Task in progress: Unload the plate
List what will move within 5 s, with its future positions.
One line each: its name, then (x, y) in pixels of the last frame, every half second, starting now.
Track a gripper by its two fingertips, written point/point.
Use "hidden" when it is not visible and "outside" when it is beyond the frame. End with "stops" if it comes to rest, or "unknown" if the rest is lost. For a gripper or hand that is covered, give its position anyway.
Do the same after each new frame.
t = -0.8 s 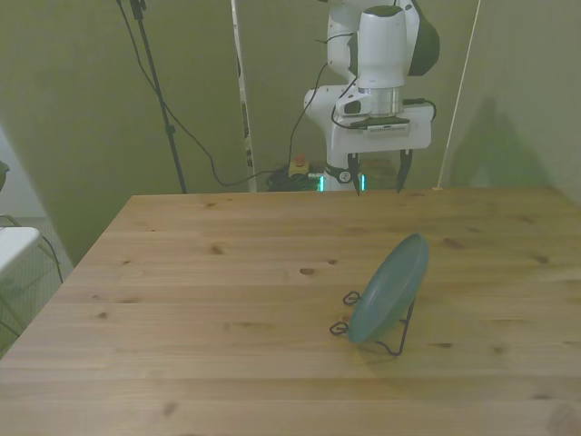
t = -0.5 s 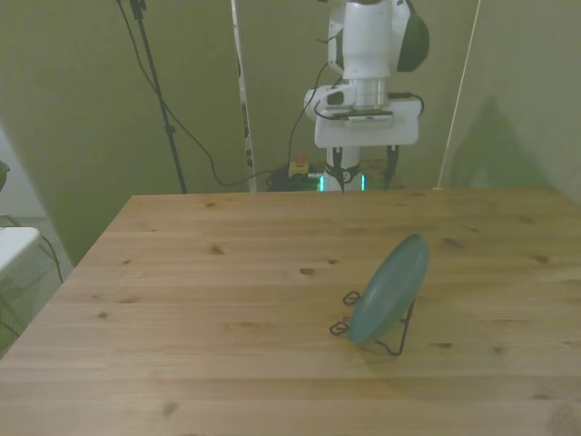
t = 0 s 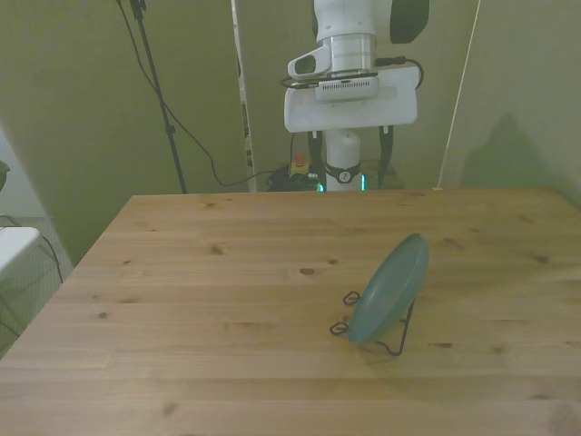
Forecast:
teal plate: (389, 289) (389, 289) (389, 289) (389, 289) (389, 289) (389, 289) (388, 288) (384, 283) (382, 266) (441, 190) (461, 187)
black wire plate stand: (377, 318) (377, 318) (377, 318) (377, 318) (377, 318) (377, 318) (374, 316) (368, 314) stops
gripper: (328, 189)/(377, 186) (367, 199)/(424, 195) (385, 222)/(443, 215) (405, 244)/(462, 237) (412, 248)/(470, 241) (418, 249)/(463, 243) (421, 249)/(442, 247) (424, 248)/(429, 247) (438, 229)/(438, 229) (494, 133)/(494, 133) (517, 147)/(517, 147)

